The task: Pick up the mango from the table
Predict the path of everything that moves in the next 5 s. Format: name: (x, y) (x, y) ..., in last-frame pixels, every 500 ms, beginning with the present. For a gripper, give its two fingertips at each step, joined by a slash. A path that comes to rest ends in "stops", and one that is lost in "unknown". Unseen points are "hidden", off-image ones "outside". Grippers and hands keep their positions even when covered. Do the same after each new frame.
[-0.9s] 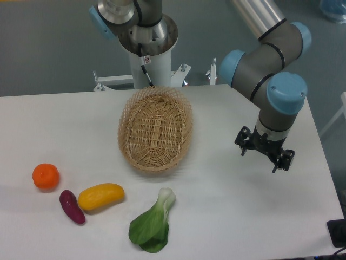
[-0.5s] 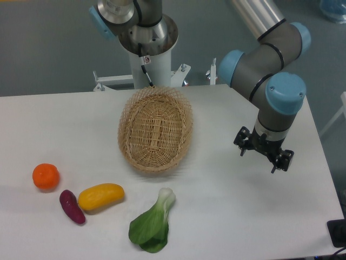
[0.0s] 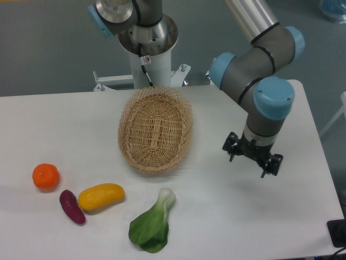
yellow mango: (101, 197) (101, 197) (101, 197) (101, 197) (101, 197) (101, 197) (101, 197) (101, 197) (101, 196) (103, 195) (109, 194)
gripper: (261, 174)/(233, 159) (226, 188)/(196, 176) (168, 200)/(141, 183) (131, 197)/(109, 177) (130, 200)/(108, 180) (126, 200)/(105, 180) (110, 200)/(91, 179) (105, 204)/(85, 184) (102, 204)/(83, 183) (102, 206)/(83, 187) (100, 203)/(89, 191)

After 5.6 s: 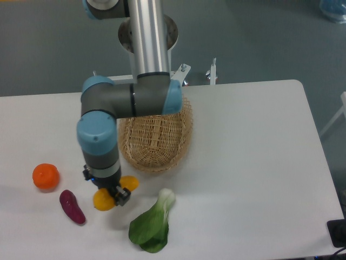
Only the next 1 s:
yellow mango: (115, 192) (168, 181) (214, 170)
gripper: (116, 202)/(103, 191) (169, 192)/(155, 181) (218, 178)/(202, 168)

